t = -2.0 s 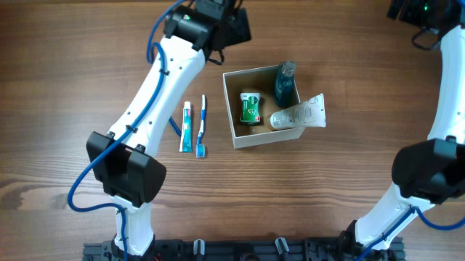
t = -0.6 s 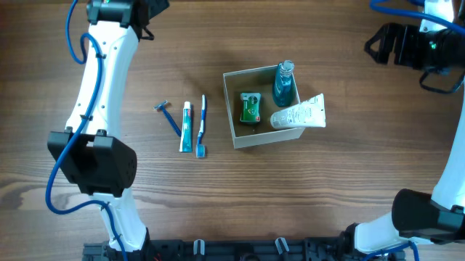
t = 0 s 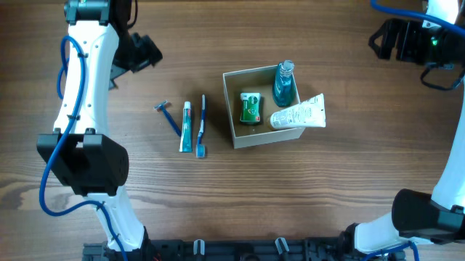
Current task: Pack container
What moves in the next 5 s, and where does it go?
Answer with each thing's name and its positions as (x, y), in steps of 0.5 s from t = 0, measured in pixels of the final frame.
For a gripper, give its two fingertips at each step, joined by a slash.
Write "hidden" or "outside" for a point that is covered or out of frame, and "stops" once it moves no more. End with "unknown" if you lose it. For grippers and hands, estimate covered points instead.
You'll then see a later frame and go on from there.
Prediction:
robot's left gripper: (119, 87)/(152, 68) (145, 98)/(180, 85) (167, 121)/(200, 111) (174, 120)/(206, 115) (175, 119)/(207, 116) (171, 115)/(200, 111) (171, 114)/(199, 111) (172, 114)/(199, 112) (173, 114)/(199, 112) (182, 115)/(207, 116) (179, 115)/(203, 115)

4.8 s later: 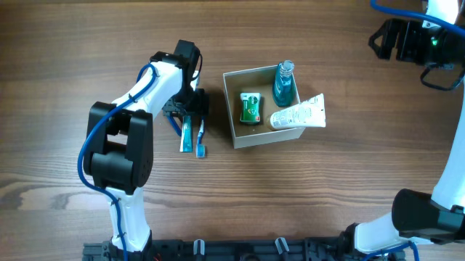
robot's left gripper: (179, 115)/(204, 115) (181, 114)/(205, 114) (181, 114)/(205, 113) (178, 114)/(201, 111) (177, 114)/(199, 111) (178, 114)/(199, 111) (180, 115)/(202, 111) (176, 114)/(197, 110) (175, 99)/(200, 94) (153, 120)/(177, 105) (157, 132)/(177, 115)

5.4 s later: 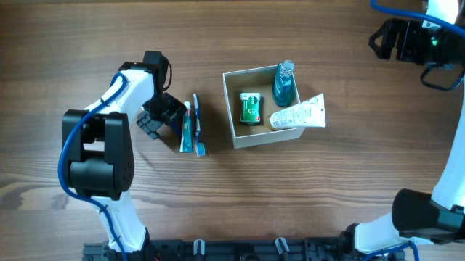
blue razor: (169, 118) (166, 122) hidden hidden hidden hidden hidden (265, 101) stops
robot's left gripper: (160, 137)/(179, 121) (170, 127)/(171, 127) (164, 95)/(164, 95) (243, 48)/(243, 48) (252, 91)/(255, 91) (253, 102)/(258, 102) (239, 93)/(258, 91) (169, 89)/(190, 82) (173, 124)/(192, 120) (175, 129)/(194, 126) (176, 130)/(193, 128)

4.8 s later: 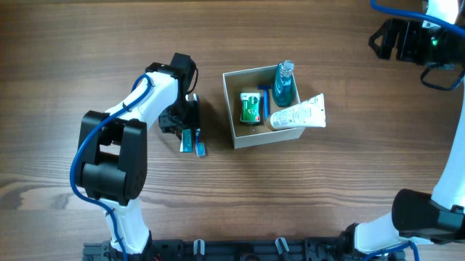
small toothpaste tube: (186, 128) (186, 128) (183, 124) (185, 97) (243, 76) (262, 110) stops
robot's left gripper: (175, 132)/(193, 130) (177, 131)/(193, 129) (185, 128)/(186, 128) (171, 73)/(171, 72) (254, 69)/(257, 70) (247, 86)/(264, 90) (187, 72)/(210, 67) (181, 108)/(202, 104) (184, 124)/(203, 120) (186, 129)/(204, 124) (192, 126)/(197, 125)

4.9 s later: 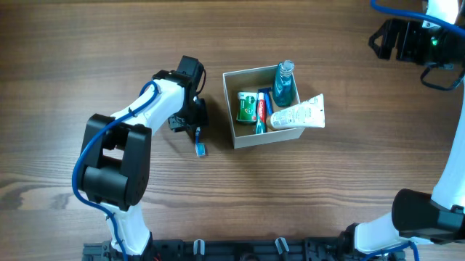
blue and white toothbrush: (198, 128) (198, 121) (225, 98) (251, 74) (253, 112) (256, 114) stops
robot's left gripper: (188, 128)/(201, 125) (197, 116)/(197, 116) (206, 33)/(206, 33) (254, 63)/(255, 63) (243, 72)/(259, 75) (194, 51)/(231, 48) (137, 61)/(175, 49) (138, 62)/(175, 49) (137, 65)/(175, 53) (118, 56)/(159, 52) (80, 69)/(124, 59)

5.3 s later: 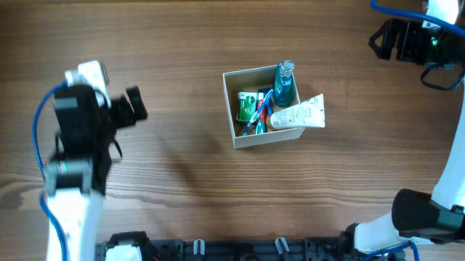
robot's left gripper: (97, 101)/(137, 93) (106, 140)/(143, 131) (104, 143)/(140, 135) (110, 143)/(143, 134) stops
robot's right gripper: (371, 41)/(413, 48) (371, 41)/(413, 48) (371, 41)/(413, 48) (371, 41)/(413, 48) (371, 41)/(413, 48) (371, 41)/(413, 48) (371, 41)/(413, 48) (371, 41)/(413, 48) (394, 37)/(447, 39) (397, 75)/(457, 74) (356, 116)/(408, 109)

